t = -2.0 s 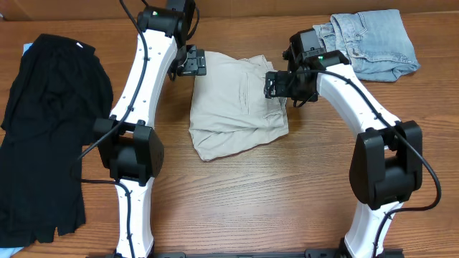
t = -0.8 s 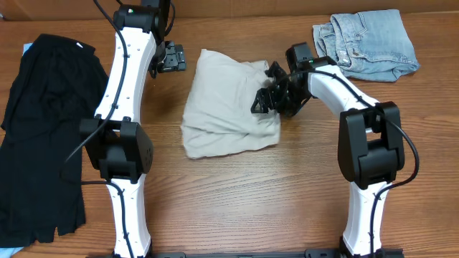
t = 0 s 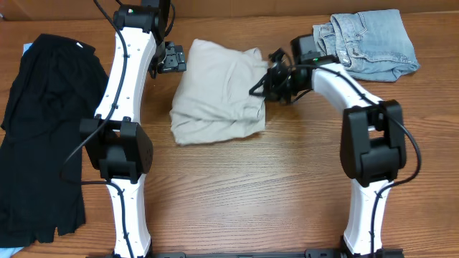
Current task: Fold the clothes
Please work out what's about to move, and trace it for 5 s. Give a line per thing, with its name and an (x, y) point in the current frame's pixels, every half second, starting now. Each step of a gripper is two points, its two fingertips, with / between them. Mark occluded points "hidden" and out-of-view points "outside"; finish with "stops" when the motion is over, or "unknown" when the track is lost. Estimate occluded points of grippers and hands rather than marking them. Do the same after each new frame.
folded beige shorts: (219, 95) (265, 63) (313, 34) (350, 7) (362, 14) (362, 36) (364, 42) stops
robot's left gripper: (142, 74)/(176, 69) (142, 73)/(176, 68) (142, 72)/(176, 67) (142, 71)/(176, 66) (142, 70)/(177, 65) (143, 69)/(177, 63) (143, 68)/(178, 62) (144, 66)/(178, 60) stops
robot's right gripper: (253, 91)/(253, 92) (282, 47)/(283, 47) (337, 9)/(337, 10) outside outside (369, 45)/(382, 67) (394, 37)/(415, 61) outside/(429, 11) outside (351, 35)/(380, 41) (359, 31)/(391, 38)

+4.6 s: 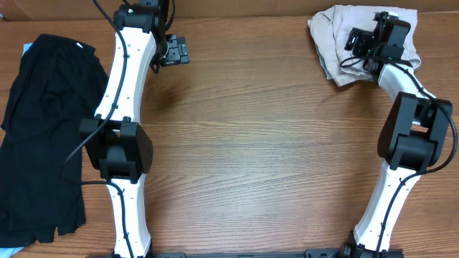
robot's left gripper: (146, 65)/(180, 59) (147, 65)/(180, 59) (147, 65)/(180, 59) (147, 65)/(180, 59) (147, 65)/(180, 59) (147, 65)/(180, 59) (147, 65)/(180, 59) (147, 65)/(180, 59) (147, 65)/(180, 59) (145, 52)/(179, 45) (130, 58)/(168, 48)
robot's right gripper: (351, 34)/(380, 41) (366, 23)/(399, 30) (409, 9)/outside (379, 73)/(430, 76) (363, 77)/(410, 75) (327, 140)/(366, 133) (319, 150)/(355, 142) stops

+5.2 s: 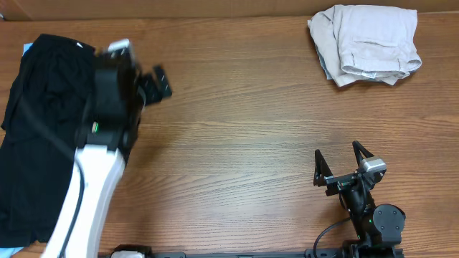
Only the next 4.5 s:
robot's left gripper: (121, 85)/(158, 74) (111, 134)/(147, 123) (113, 149)/(147, 140) (112, 159)/(144, 148) (112, 156)/(149, 149) stops

